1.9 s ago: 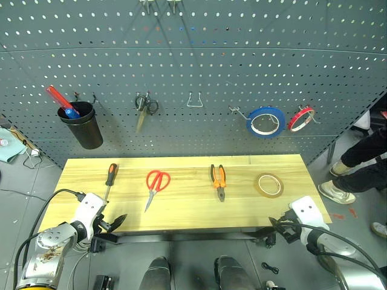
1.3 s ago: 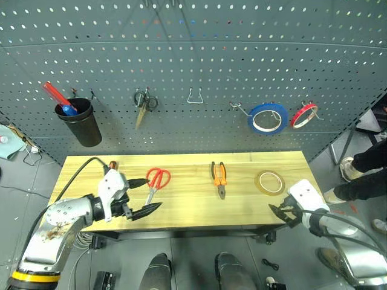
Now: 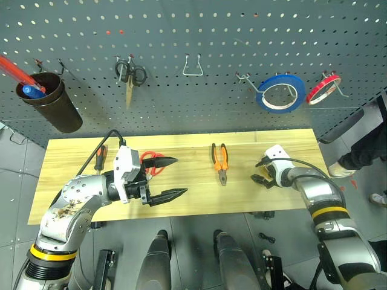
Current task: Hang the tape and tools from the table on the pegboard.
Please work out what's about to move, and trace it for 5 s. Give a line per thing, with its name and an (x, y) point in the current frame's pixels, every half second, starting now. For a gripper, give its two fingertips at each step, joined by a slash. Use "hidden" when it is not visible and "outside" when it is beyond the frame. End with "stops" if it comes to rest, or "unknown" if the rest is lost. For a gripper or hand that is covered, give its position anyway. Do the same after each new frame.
yellow tape roll: (273, 164) (273, 162) (267, 153) (262, 119) (264, 95) (261, 94) (254, 95) (247, 96) (248, 96) (249, 96) hidden
orange-handled pliers: (221, 164) (221, 164) (222, 163) (224, 163) (225, 164) (224, 164) (222, 163) (222, 163) (222, 163) (222, 163) (218, 141)
left gripper: (178, 159)/(188, 189) (180, 155)/(191, 185) (177, 145)/(191, 171) (177, 128)/(193, 152) (176, 119)/(194, 142) (171, 128)/(190, 150) (159, 154)/(177, 175) (146, 178)/(162, 198) (138, 183)/(155, 204) (135, 183)/(153, 202) (133, 171)/(151, 188)
right gripper: (251, 176)/(255, 166) (258, 171)/(260, 161) (253, 166)/(258, 160) (246, 140)/(252, 134) (247, 118)/(252, 112) (242, 128)/(250, 123) (231, 160)/(243, 155) (219, 180)/(230, 173) (213, 169)/(218, 150) (211, 163)/(215, 144) (206, 142)/(215, 125)

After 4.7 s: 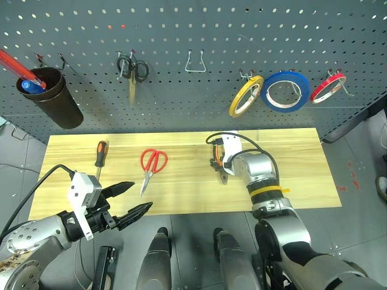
yellow tape roll: (246, 96) hidden hidden hidden hidden hidden (254, 94) (254, 94) (248, 95) stops
orange-handled pliers: (222, 163) (216, 126) (210, 90) (208, 47) (206, 39) (204, 30) (202, 35) (204, 48) (205, 50) (202, 50) (200, 49)
left gripper: (135, 182)/(153, 202) (131, 163)/(150, 178) (127, 143)/(148, 155) (121, 124)/(143, 132) (121, 119)/(142, 127) (121, 113)/(142, 121) (122, 112)/(142, 120) (124, 121)/(145, 129) (127, 141)/(149, 150) (131, 162)/(154, 169) (134, 179)/(158, 182)
right gripper: (210, 161)/(214, 143) (204, 129)/(215, 113) (197, 98)/(217, 83) (193, 59)/(223, 41) (190, 47)/(220, 32) (187, 36)/(217, 22) (183, 40)/(216, 27) (186, 59)/(220, 42) (195, 77)/(225, 58) (201, 124)/(222, 100) (204, 186)/(215, 155)

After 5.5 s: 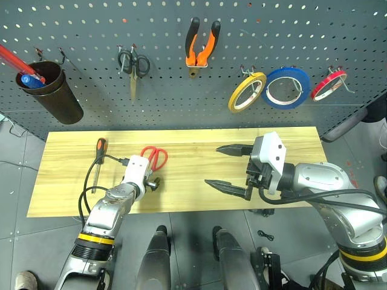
orange-handled pliers: (200, 49) (200, 49) (199, 48) (198, 47) (196, 47) (195, 47) (196, 47) (197, 48) (197, 47) (200, 45) (200, 39)
red-handled scissors: (151, 166) (150, 167) (159, 157) (155, 133) (136, 105) (122, 88) (124, 91) (129, 88) (132, 77) (134, 74) (130, 68)
left gripper: (138, 176)/(159, 178) (143, 172)/(152, 174) (151, 166)/(156, 169) (147, 149)/(152, 152) (131, 125)/(138, 128) (120, 111)/(127, 114) (121, 114)/(130, 117) (118, 121)/(139, 127) (95, 153)/(123, 157) (77, 154)/(102, 157) (86, 148)/(106, 150)
right gripper: (204, 180)/(216, 150) (205, 178)/(217, 148) (216, 164)/(234, 134) (220, 143)/(242, 109) (215, 121)/(239, 81) (208, 109)/(233, 66) (208, 106)/(232, 64) (202, 109)/(226, 70) (189, 148)/(206, 116) (162, 152)/(178, 122) (159, 149)/(175, 120)

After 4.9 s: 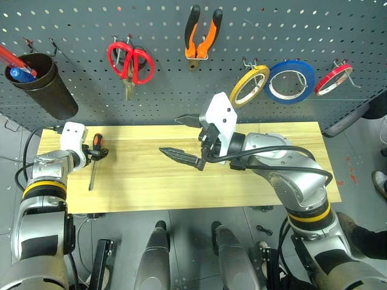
yellow tape roll: (250, 86) (250, 85) (253, 86) (255, 87) (257, 90) stops
orange-handled pliers: (200, 39) (198, 37) (203, 39) (208, 40) (214, 43) (212, 43) (210, 42) (210, 42) (213, 42) stops
red-handled scissors: (130, 68) (128, 67) (132, 67) (137, 68) (145, 68) (143, 68) (142, 68) (142, 67) (145, 67) stops
black and orange screwdriver: (95, 159) (92, 159) (89, 135) (86, 110) (62, 50) (32, 9) (39, 9) (40, 13) (22, 9) (33, 29) (62, 51)
left gripper: (85, 147)/(108, 150) (90, 151)/(98, 153) (86, 128)/(96, 130) (82, 105)/(93, 107) (52, 43)/(67, 47) (25, 0)/(40, 0) (31, 0)/(45, 0) (30, 0)/(44, 0) (11, 0)/(23, 0) (18, 8)/(36, 10) (29, 19)/(81, 30)
right gripper: (159, 149)/(175, 120) (160, 150)/(175, 120) (171, 141)/(189, 109) (183, 131)/(204, 98) (186, 121)/(209, 85) (184, 107)/(206, 71) (186, 105)/(208, 70) (185, 103)/(209, 68) (183, 98)/(207, 62) (180, 93)/(206, 57) (188, 109)/(212, 77)

